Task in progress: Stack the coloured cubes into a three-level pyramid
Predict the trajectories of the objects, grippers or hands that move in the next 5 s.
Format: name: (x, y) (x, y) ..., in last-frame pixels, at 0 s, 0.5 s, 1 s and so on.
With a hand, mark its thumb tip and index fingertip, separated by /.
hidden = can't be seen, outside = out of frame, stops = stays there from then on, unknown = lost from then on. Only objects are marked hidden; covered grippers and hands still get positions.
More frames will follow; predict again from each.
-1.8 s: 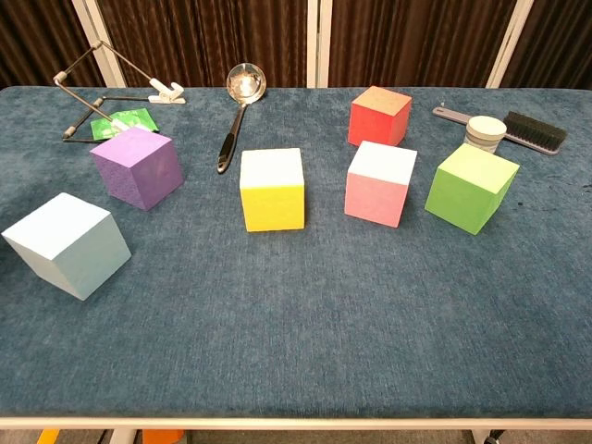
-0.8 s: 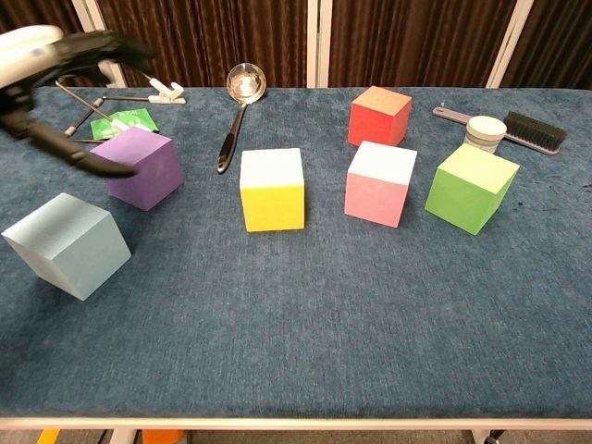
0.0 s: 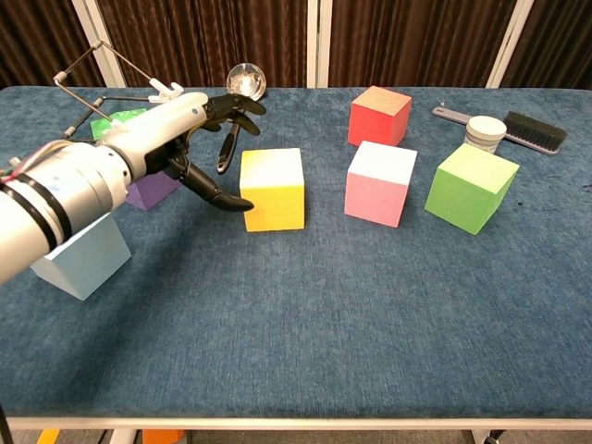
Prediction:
left robot hand: (253, 206)/(259, 133) (240, 207)/(242, 152) (254, 200)/(250, 151) (263, 196)/(254, 154) (269, 194)/(259, 157) (270, 197)/(259, 157) (266, 196)/(255, 158) (258, 195)/(248, 157) (252, 194)/(243, 154) (255, 192)/(248, 152) (267, 195)/(262, 153)
right robot hand: outside outside outside outside outside outside (568, 180)/(590, 125) (539, 190)/(562, 134) (514, 191)/(535, 138) (534, 155)/(554, 105) outside

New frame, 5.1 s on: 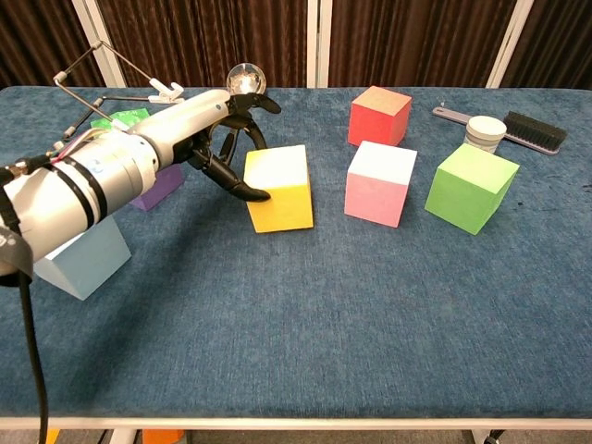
yellow cube: (279, 188) (290, 166) (307, 187) (330, 202) (323, 195) (326, 188) (333, 186) (339, 189) (343, 188) stops
pink cube: (379, 183) (379, 183) (379, 183) (393, 187) (396, 188) (396, 188) (396, 188) (398, 188) (401, 189) stops
left robot hand: (270, 196)/(265, 154) (281, 173)/(279, 130) (297, 192)/(299, 150) (320, 205)/(323, 161) (315, 199)/(314, 157) (319, 191)/(312, 152) (328, 188)/(317, 151) (334, 190)/(322, 152) (340, 190)/(328, 152) (341, 192)/(330, 153) (340, 197)/(333, 151)

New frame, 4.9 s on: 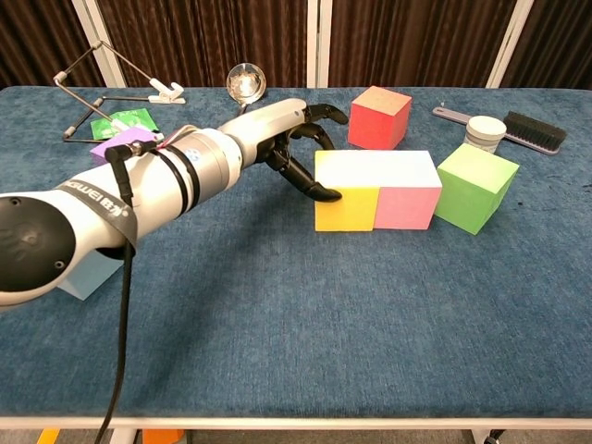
yellow cube: (345, 190) (345, 190) (345, 190) (345, 190) (345, 190) (341, 189) (337, 188) (335, 189) (329, 187) (320, 185) (320, 185)
pink cube: (403, 189) (403, 189) (403, 189) (403, 189) (403, 189) (399, 188) (396, 188) (394, 191) (388, 189) (381, 186) (381, 184)
left robot hand: (341, 196)/(333, 154) (334, 199)/(334, 136) (258, 154)/(260, 76) (23, 106)/(15, 8) outside outside outside outside outside outside outside
right robot hand: outside outside outside (515, 166)/(485, 87) (453, 191)/(423, 126) (418, 195)/(397, 148) (411, 192)/(396, 153) (409, 194)/(394, 155) (401, 192)/(388, 154) (393, 189)/(380, 150) (393, 187)/(380, 148)

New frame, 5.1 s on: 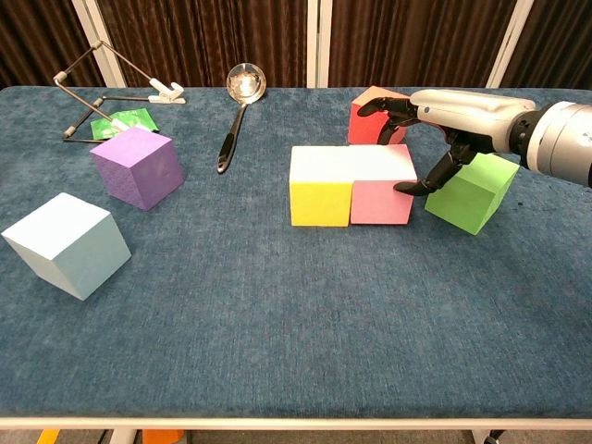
green cube: (471, 188) (471, 188) (471, 188) (471, 188) (471, 188) (471, 188) (472, 188) (472, 187) (470, 188) (470, 188) (481, 170)
right robot hand: (394, 187)/(380, 148) (392, 190)/(378, 151) (391, 189)/(378, 150) (391, 190)/(379, 151) (398, 194)/(382, 146) (419, 186)/(391, 114) (472, 192)/(463, 127) (483, 193)/(484, 144) (487, 196)/(487, 146) (476, 203)/(485, 155) (484, 181)/(498, 135)

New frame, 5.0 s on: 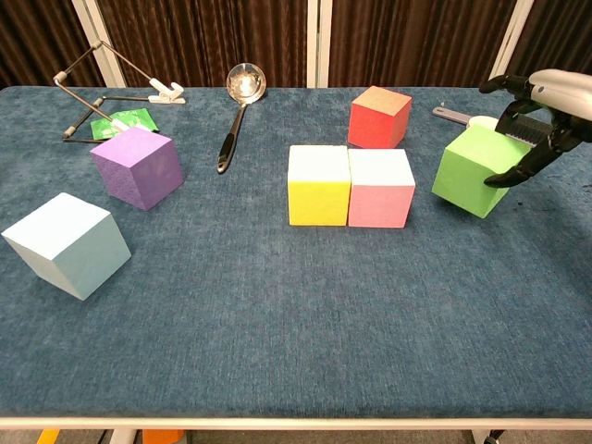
green cube: (481, 170) (505, 184) (521, 192) (525, 193) (522, 189) (501, 174) (455, 180) (448, 182) (441, 185) (435, 187) (432, 186)
right robot hand: (484, 181)/(498, 135) (523, 196)/(507, 146) (546, 209)/(498, 139) (549, 210)/(500, 140) (536, 199)/(509, 149) (509, 181)/(493, 137) (458, 187)/(446, 143) (447, 189)/(437, 146) (438, 192)/(429, 149) (432, 194)/(424, 152) (431, 195)/(421, 148)

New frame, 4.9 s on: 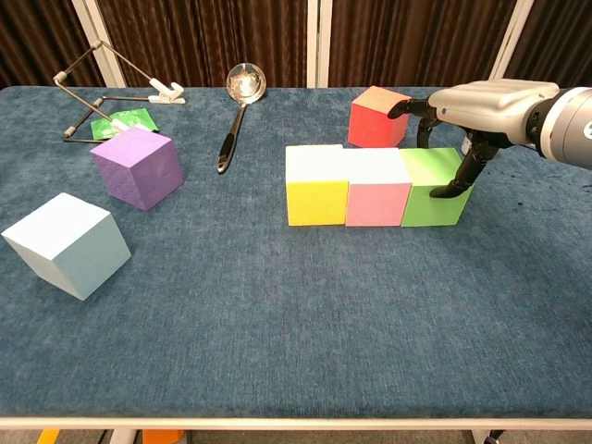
left robot hand: outside outside outside outside (41, 144)/(31, 77) (60, 138)/(51, 74) outside outside outside outside outside
right robot hand: (430, 194)/(423, 151) (436, 197)/(414, 135) (446, 166)/(422, 88) (472, 112)/(459, 26) (501, 102)/(490, 17) (481, 112)/(463, 33) (381, 158)/(359, 94) (302, 183)/(293, 142) (303, 180)/(301, 145) (299, 180)/(297, 142) (302, 185)/(299, 146)

